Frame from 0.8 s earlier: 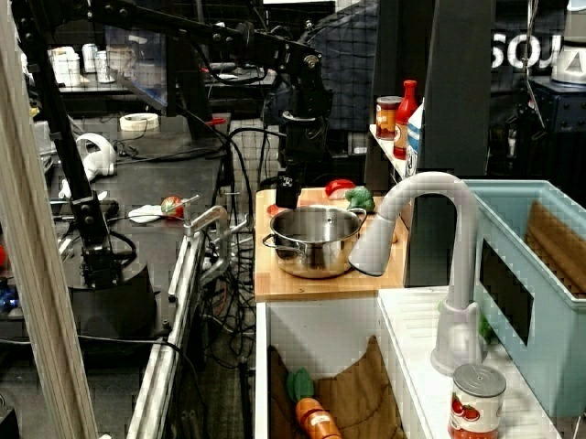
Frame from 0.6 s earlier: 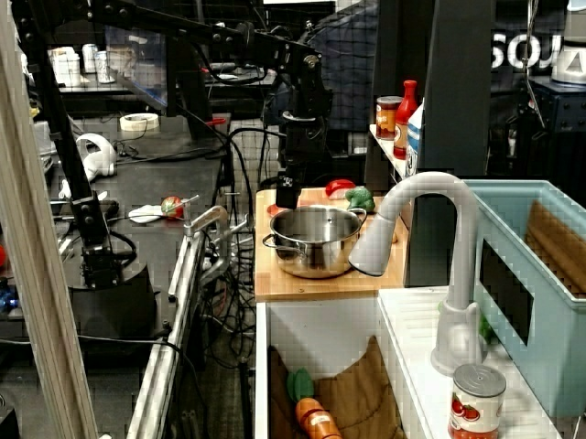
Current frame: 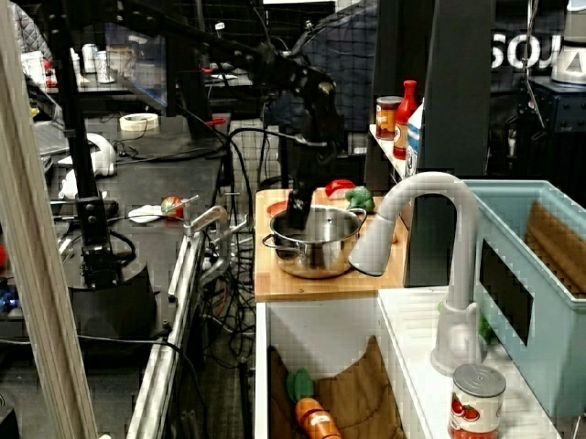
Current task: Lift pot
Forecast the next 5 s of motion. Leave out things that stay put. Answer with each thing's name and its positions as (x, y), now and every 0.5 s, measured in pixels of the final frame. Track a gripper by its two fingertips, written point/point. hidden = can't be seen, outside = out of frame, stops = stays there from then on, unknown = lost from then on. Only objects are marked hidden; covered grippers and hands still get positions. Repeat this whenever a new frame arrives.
stainless steel pot: (315, 241) (315, 242) (314, 242) (313, 242) (308, 244) (298, 239) (302, 220) (307, 202) (311, 184) (324, 150) (330, 129)
black robot gripper: (295, 228)/(297, 211) (305, 249)/(305, 231) (297, 260)/(298, 241) (290, 268)/(292, 249) (288, 266)/(289, 255) (289, 259)/(290, 253) (294, 235)/(295, 229) (299, 210)/(300, 206) (305, 186)/(306, 182) (319, 148)/(319, 145) (325, 125)/(325, 122)

